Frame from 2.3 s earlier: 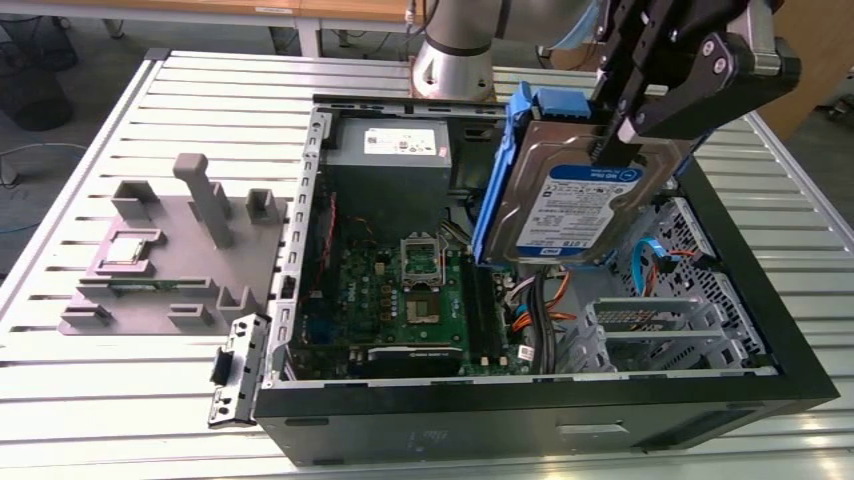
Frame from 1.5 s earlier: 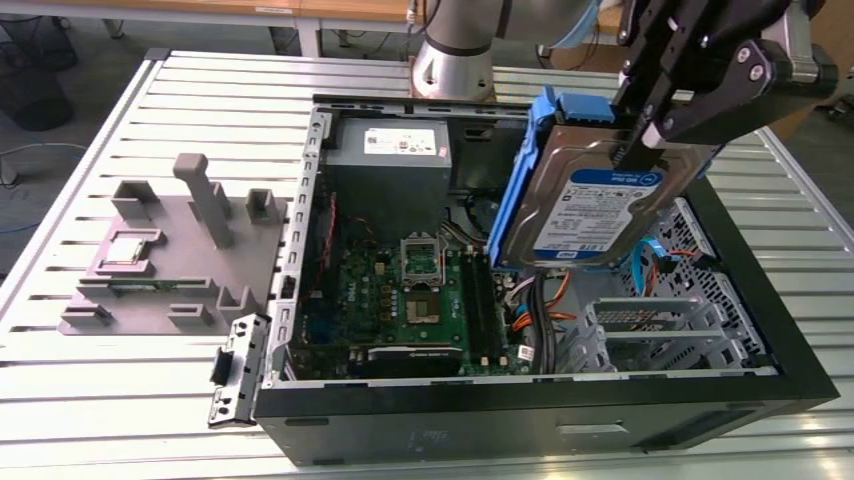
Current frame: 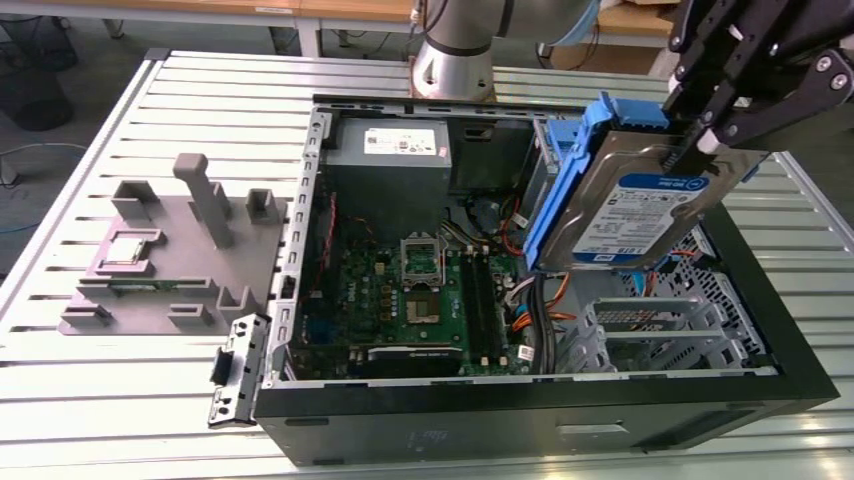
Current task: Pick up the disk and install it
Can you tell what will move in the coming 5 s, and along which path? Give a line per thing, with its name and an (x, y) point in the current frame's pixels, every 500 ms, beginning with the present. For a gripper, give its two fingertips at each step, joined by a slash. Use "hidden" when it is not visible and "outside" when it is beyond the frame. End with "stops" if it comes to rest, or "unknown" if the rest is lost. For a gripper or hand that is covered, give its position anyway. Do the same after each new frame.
hard drive in blue caddy: (642, 187) (655, 188) (668, 189) (673, 196) (678, 203) (685, 207) (701, 207) (717, 208) (726, 209) (726, 214) (729, 216)
gripper: (658, 137)/(671, 167) (673, 138)/(687, 168) (686, 140)/(701, 170) (691, 148)/(706, 178) (696, 156)/(711, 187) (703, 158)/(719, 189) (722, 159)/(739, 190) (740, 160)/(758, 191) (748, 161)/(767, 193) (747, 167)/(765, 198) (749, 168)/(767, 199)

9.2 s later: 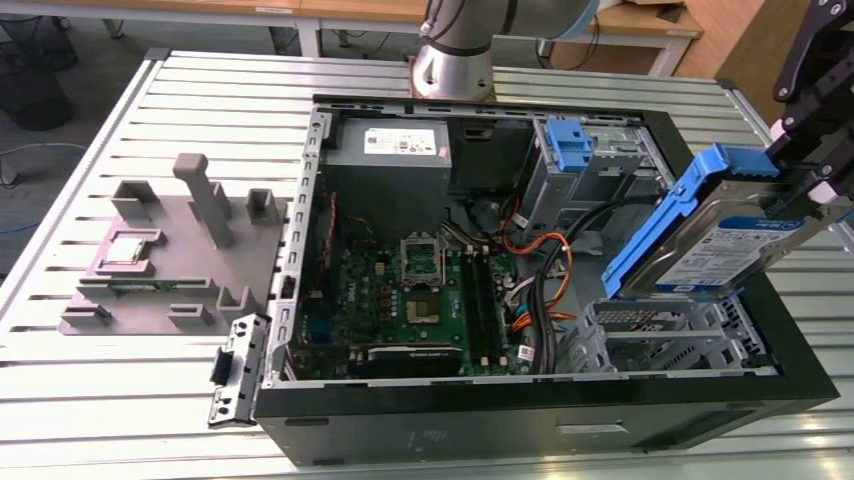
hard drive in blue caddy: (735, 225) (735, 230) (735, 234) (735, 239) (733, 243) (731, 246) (728, 250) (727, 251) stops
gripper: (756, 179)/(774, 210) (756, 180)/(774, 211) (757, 186)/(775, 217) (757, 191)/(776, 223) (751, 196)/(770, 227) (747, 200)/(766, 232) (745, 204)/(764, 236) (742, 207)/(761, 239) stops

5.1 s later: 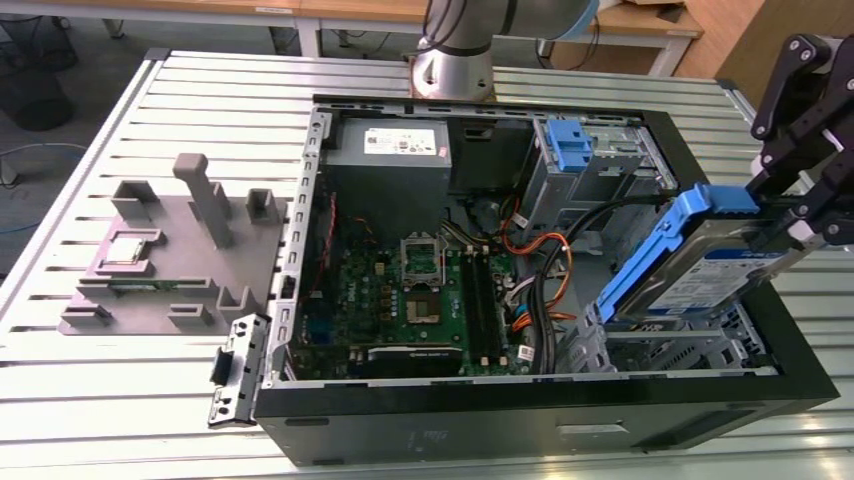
gripper: (740, 210)/(758, 242) (739, 212)/(756, 243) (738, 212)/(755, 244) (738, 213)/(755, 244) (738, 213)/(755, 244) (738, 214)/(755, 245) (737, 215)/(753, 246) (737, 215)/(753, 247) (737, 216)/(753, 247) (734, 218)/(750, 250) (729, 223)/(745, 254)

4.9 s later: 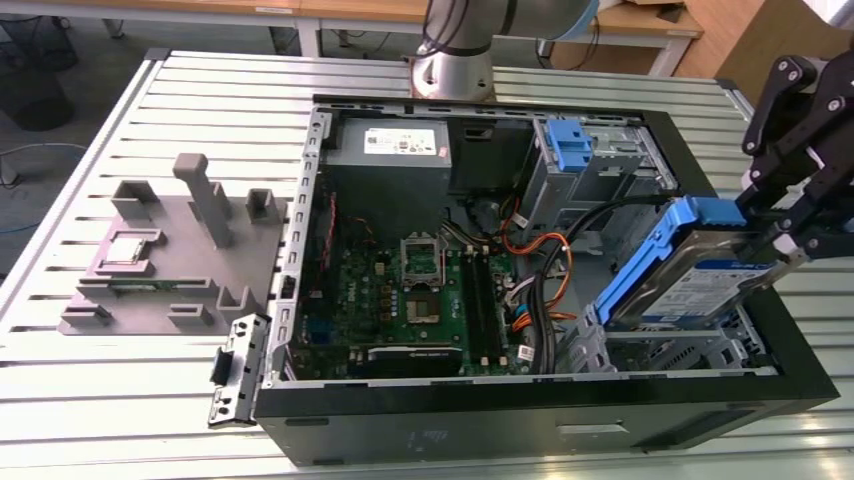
hard drive in blue caddy: (711, 265) (707, 270) (701, 276) (695, 282) (690, 288) (685, 293) (681, 297) (671, 307) (650, 328) (634, 345) (634, 345)
gripper: (730, 222)/(746, 253) (724, 228)/(739, 259) (718, 235)/(732, 265) (710, 242)/(724, 273) (704, 250)/(717, 280) (697, 257)/(710, 287) (691, 264)/(703, 293) stops

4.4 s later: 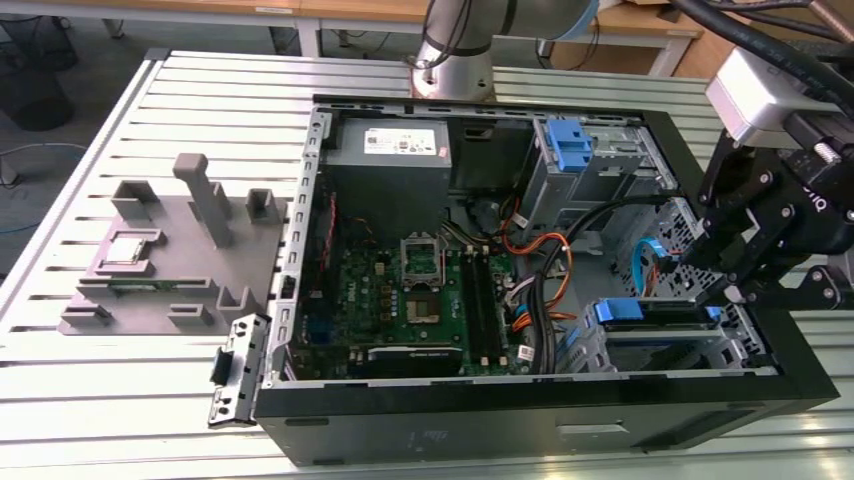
gripper: (689, 260)/(705, 298) (689, 260)/(705, 298) (689, 260)/(705, 298) (691, 267)/(701, 292) (696, 278)/(697, 280) (696, 279)/(696, 279) (693, 282)/(694, 282) (687, 288)/(687, 288) (681, 293)/(681, 294) (679, 294)/(680, 294) (674, 292)/(674, 292)

